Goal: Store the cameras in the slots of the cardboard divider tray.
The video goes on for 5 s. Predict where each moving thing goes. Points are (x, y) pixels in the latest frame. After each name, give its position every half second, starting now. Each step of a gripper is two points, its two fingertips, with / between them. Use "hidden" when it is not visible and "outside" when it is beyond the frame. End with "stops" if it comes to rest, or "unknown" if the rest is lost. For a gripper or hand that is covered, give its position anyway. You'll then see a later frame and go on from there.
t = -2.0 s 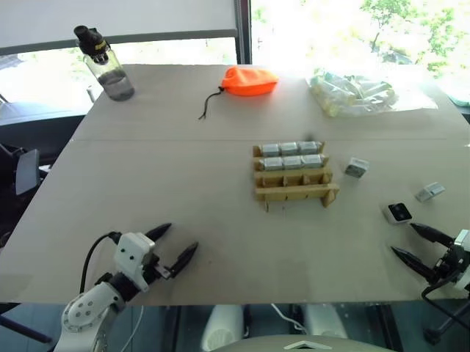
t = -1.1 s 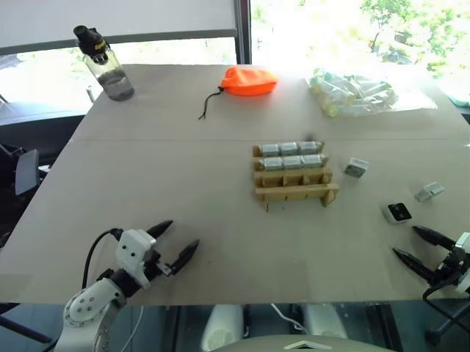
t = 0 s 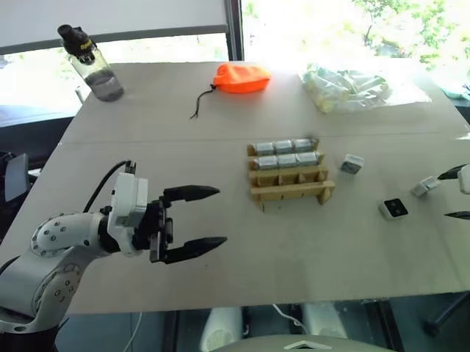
small silver camera with black face: (424, 186) (424, 186) (407, 173) (386, 157) (347, 139) (303, 156) (266, 168) (269, 172) (270, 172) (270, 175) (270, 178)
left gripper: (220, 191)/(228, 238) (222, 188)/(233, 236) (222, 189)/(234, 236) (222, 189)/(234, 236) (220, 186)/(234, 233) (211, 187)/(224, 233) (203, 188)/(214, 233) stops
right gripper: (437, 178)/(444, 215) (424, 169)/(439, 203) (406, 158)/(413, 185) (384, 147)/(383, 165) (347, 130)/(340, 145) (303, 148)/(298, 164) (266, 161)/(261, 177) (269, 164)/(265, 178) (271, 164)/(267, 178) (272, 159)/(270, 180) (273, 152)/(274, 182)

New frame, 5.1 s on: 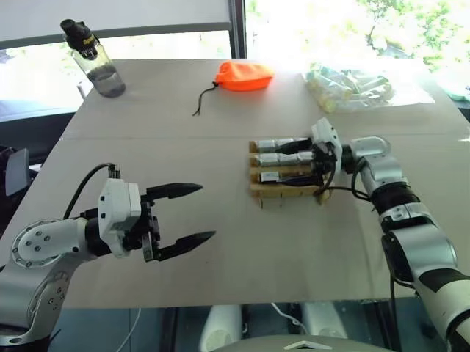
small silver camera with black face: hidden (399, 212) (396, 210) (397, 210) (398, 210) (351, 187) (283, 186) (273, 183) (275, 176) (280, 170) (289, 169)
left gripper: (204, 187)/(217, 232) (200, 186)/(215, 224) (214, 176)/(226, 214) (221, 176)/(230, 217) (225, 177)/(232, 221) (236, 172)/(244, 212) (264, 155)/(278, 188) (265, 167)/(276, 184) (272, 165)/(277, 177) (278, 160)/(282, 173) (288, 159)/(294, 173)
right gripper: (273, 150)/(275, 182) (339, 154)/(332, 187) (418, 210)/(393, 228) (412, 209)/(388, 219) (406, 206)/(385, 211) (354, 175)/(341, 197) (275, 172)/(279, 191) (266, 168)/(269, 189) (283, 155)/(282, 184) (315, 160)/(307, 194) (359, 200)/(345, 231)

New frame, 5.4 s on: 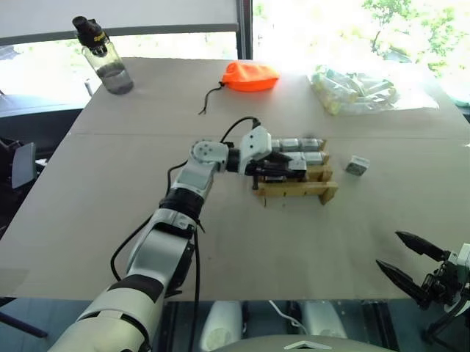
small silver camera with black face: (297, 169) (296, 174) (295, 178) stops
small silver camera: (357, 165) (357, 165) (357, 165) (357, 165) (357, 165) (357, 165) (355, 164) (320, 171) (317, 176) stops
left gripper: (295, 159)/(303, 173) (293, 168)/(303, 179) (281, 165)/(290, 183) (252, 151)/(258, 184) (222, 150)/(239, 186) (216, 153)/(236, 188) (221, 164)/(238, 202) (223, 164)/(238, 202) (223, 165)/(237, 204) (220, 174)/(236, 210) (215, 188)/(233, 219)
right gripper: (395, 232)/(375, 260) (396, 222)/(376, 250) (397, 203)/(376, 231) (398, 166)/(377, 191) (367, 152)/(357, 175) (362, 156)/(353, 175) (361, 158)/(357, 168) (329, 160)/(328, 173) (325, 166)/(325, 178) (336, 170)/(332, 187) (353, 178)/(346, 200)

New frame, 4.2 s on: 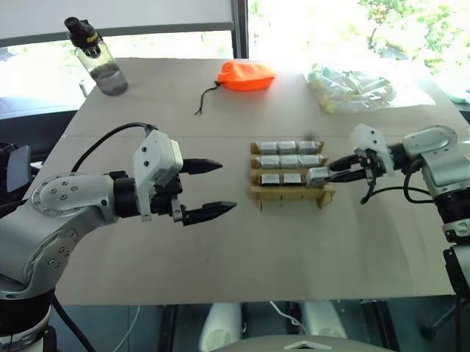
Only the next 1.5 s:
left gripper: (223, 166)/(237, 204) (218, 179)/(235, 213) (213, 193)/(232, 223) (212, 200)/(234, 227)
right gripper: (325, 166)/(324, 179) (343, 173)/(338, 192) (360, 181)/(352, 206) (369, 193)/(357, 219)

